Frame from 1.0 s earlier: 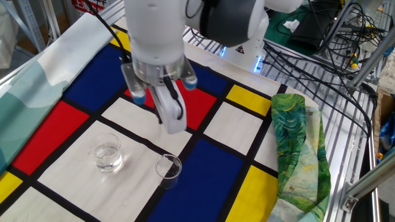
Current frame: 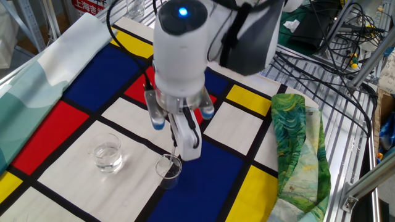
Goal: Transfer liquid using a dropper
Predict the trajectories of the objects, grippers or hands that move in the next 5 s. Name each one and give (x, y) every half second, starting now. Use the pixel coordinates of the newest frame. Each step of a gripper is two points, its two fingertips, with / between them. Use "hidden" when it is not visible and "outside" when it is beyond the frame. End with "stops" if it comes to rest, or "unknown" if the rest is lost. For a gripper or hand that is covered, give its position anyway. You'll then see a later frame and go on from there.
glass dropper with red bulb: (173, 154) (172, 160) (171, 164) (170, 167) (170, 167) (170, 167) (171, 168) (175, 169) stops
gripper: (176, 141)/(176, 143) (175, 149)/(176, 151) (175, 151)/(175, 153) (174, 154)/(174, 156) (174, 156)/(174, 157) (174, 155)/(174, 157) (174, 155)/(174, 157) (174, 155)/(174, 157) (169, 143)/(178, 169) (181, 136)/(189, 164) (183, 134)/(191, 163)

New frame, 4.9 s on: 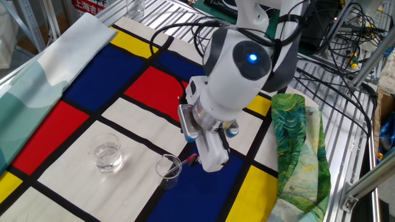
glass dropper with red bulb: (177, 168) (177, 168) (177, 168) (177, 168) (177, 168) (177, 167) (178, 164) (178, 162) (179, 161) (179, 159) (179, 157)
gripper: (183, 134)/(191, 163) (184, 137)/(192, 166) (185, 139)/(192, 168) (186, 139)/(193, 168) (186, 140)/(193, 168) (186, 140)/(193, 168) (186, 140)/(193, 168) (190, 154)/(190, 154) (191, 152)/(191, 152) (192, 148)/(192, 148) (192, 145)/(192, 145)

